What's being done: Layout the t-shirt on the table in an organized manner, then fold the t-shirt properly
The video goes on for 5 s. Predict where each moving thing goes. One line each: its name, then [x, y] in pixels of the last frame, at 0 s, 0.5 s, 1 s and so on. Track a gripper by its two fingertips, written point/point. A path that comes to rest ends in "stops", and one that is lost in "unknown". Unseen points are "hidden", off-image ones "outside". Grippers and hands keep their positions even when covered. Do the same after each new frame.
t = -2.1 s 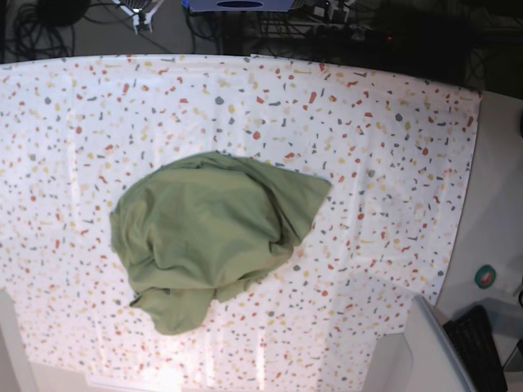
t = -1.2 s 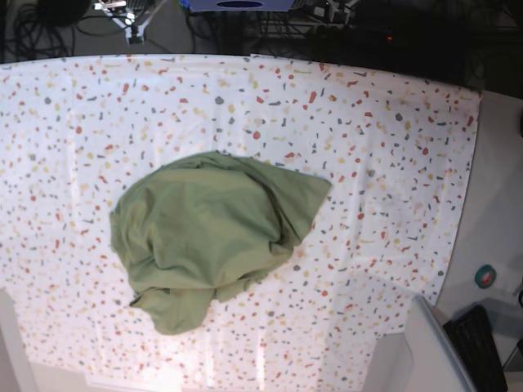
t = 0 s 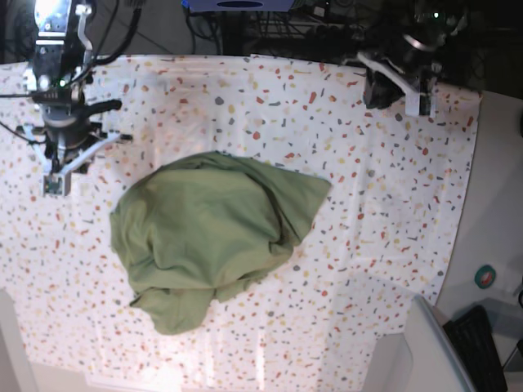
green t-shirt: [211, 234] [211, 234] [236, 228] [275, 218] [275, 218] [275, 217] [259, 217] [237, 216] [215, 212] [209, 219] [203, 225]
robot's left gripper: [379, 109]/[367, 108] [310, 192]/[297, 193] [339, 175]/[339, 175] [314, 196]/[314, 196] [369, 160]/[368, 160] [417, 157]/[416, 157] [394, 147]/[394, 147] [323, 153]/[293, 145] [390, 183]/[360, 182] [335, 221]/[304, 220] [357, 196]/[327, 194]
robot's right gripper: [81, 179]/[74, 178] [126, 305]/[98, 297] [113, 281]/[95, 276] [131, 275]/[99, 268] [179, 282]/[148, 273] [164, 258]/[152, 254] [118, 281]/[117, 281] [62, 322]/[62, 322] [64, 274]/[64, 274] [66, 348]/[66, 348] [83, 362]/[48, 347]

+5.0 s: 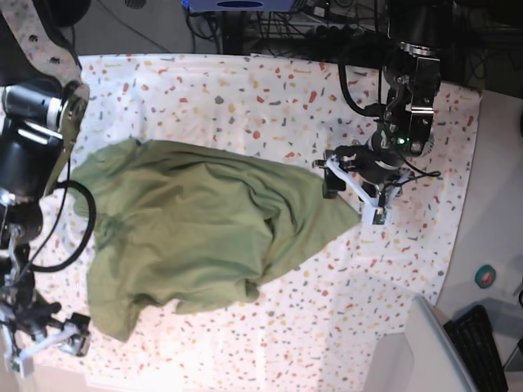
green t-shirt: [203, 225] [208, 223] [213, 220] [217, 218] [217, 217] [215, 216] [213, 211] [196, 170] [191, 169] [190, 179] [193, 243]
robot's left gripper: [357, 196]/[327, 194] [332, 231]/[302, 230] [343, 201]/[315, 200] [381, 171]/[353, 175] [403, 184]/[379, 196] [375, 210]/[357, 218] [384, 170]/[383, 170] [392, 128]/[391, 128] [385, 92]/[385, 92] [396, 183]/[395, 183] [392, 287]/[391, 287]
robot's right gripper: [83, 362]/[48, 347] [81, 221]/[51, 209] [76, 186]/[48, 170] [111, 177]/[80, 165] [122, 167]/[91, 155] [120, 164]/[95, 154] [80, 167]/[79, 167] [35, 119]/[35, 119] [33, 100]/[32, 100] [21, 182]/[20, 182] [23, 325]/[23, 325]

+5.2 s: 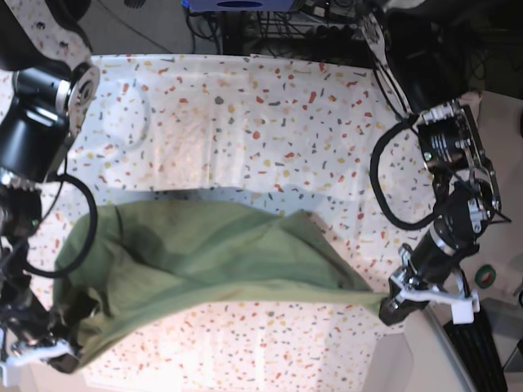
green t-shirt: [194, 265] [205, 292] [208, 289] [211, 287] [219, 257] [225, 230] [224, 230] [236, 235] [233, 253] [225, 268] [223, 269]
robot's left gripper: [388, 317]/[387, 317] [365, 347]/[326, 371] [379, 225]/[366, 229] [379, 167]/[379, 167] [387, 183]/[386, 183] [428, 189]/[428, 189] [439, 176]/[439, 176] [439, 167]/[439, 167] [440, 167]/[440, 167] [439, 155]/[439, 155] [439, 158]/[438, 158]
robot's right gripper: [59, 368]/[59, 368] [81, 377]/[54, 356] [113, 305]/[112, 305] [145, 266]/[144, 267] [190, 213]/[190, 214] [148, 235]/[127, 237] [118, 211]/[84, 203] [129, 240]/[128, 240] [113, 359]/[112, 359] [68, 342]/[38, 329] [146, 230]/[111, 243]

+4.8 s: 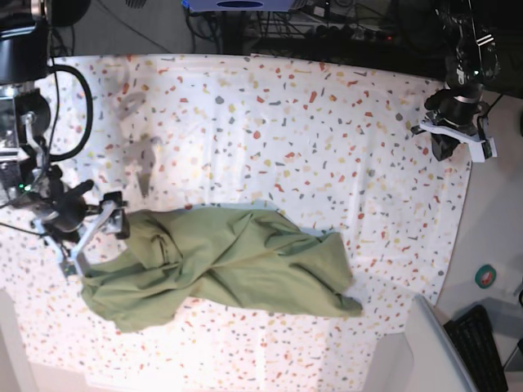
green t-shirt: [223, 269] [223, 269] [221, 272] [221, 272] [221, 273] [246, 243] [249, 230] [244, 233] [238, 225] stops
robot's left gripper: [440, 158]/[440, 158] [443, 155]/[434, 158] [416, 166]/[406, 169] [367, 219]/[332, 232] [335, 242]/[334, 242] [374, 194]/[372, 194] [403, 266]/[402, 267] [376, 228]/[374, 228] [369, 250]/[367, 250] [354, 243]/[340, 246] [428, 210]/[392, 221]
robot's right gripper: [117, 249]/[83, 251] [170, 231]/[138, 248] [138, 245]/[127, 250] [133, 242]/[132, 242] [132, 241]/[132, 242] [124, 221]/[123, 221] [91, 261]/[90, 261] [99, 242]/[98, 242] [97, 238]/[97, 239] [97, 253]/[70, 252] [90, 190]/[62, 185]

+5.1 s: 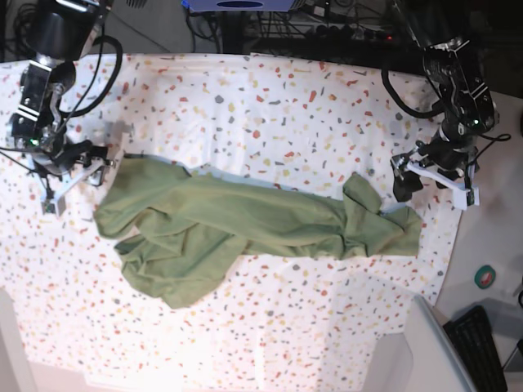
green t-shirt: [241, 227] [241, 227] [241, 227] [240, 226] [240, 226] [240, 224] [235, 219] [189, 298] [142, 376] [164, 315] [186, 254]
robot's left gripper: [436, 190]/[400, 201] [436, 147]/[402, 155] [418, 140]/[383, 146] [382, 183]/[342, 184] [384, 190]/[342, 187] [361, 191]/[359, 191] [409, 220]/[407, 220] [386, 337]/[384, 338] outside [323, 276]/[321, 276] [326, 181]/[324, 182]
robot's right gripper: [96, 188]/[69, 182] [114, 188]/[87, 186] [127, 192]/[113, 192] [129, 181]/[129, 181] [129, 181]/[128, 181] [128, 180]/[127, 180] [85, 181]/[84, 181] [26, 303]/[25, 303] outside [26, 254]/[25, 254] [62, 156]/[61, 156]

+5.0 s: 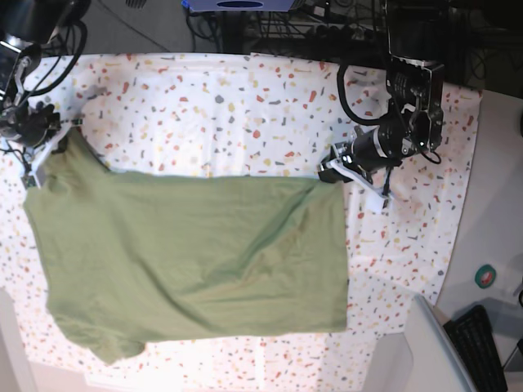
green t-shirt: [186, 254] [186, 247] [186, 244] [186, 244] [187, 243] [188, 243] [188, 243] [188, 242] [188, 241] [188, 239] [187, 235]
robot's left gripper: [326, 181]/[324, 182] [382, 197]/[356, 206] [367, 211]/[344, 216] [326, 229]/[326, 229] [347, 267]/[347, 267] [310, 238]/[310, 238] [338, 254]/[338, 254] [327, 264]/[327, 264] [321, 194]/[321, 194] [346, 182]/[345, 182] [352, 191]/[352, 191]
robot's right gripper: [62, 156]/[61, 156] [46, 162]/[45, 162] [45, 157]/[45, 157] [44, 157]/[44, 157] [49, 157]/[48, 157] [48, 158]/[47, 158] [49, 157]/[48, 157] [49, 158]/[48, 158] [49, 156]/[49, 156] [72, 127]/[72, 127] [40, 145]/[21, 140]

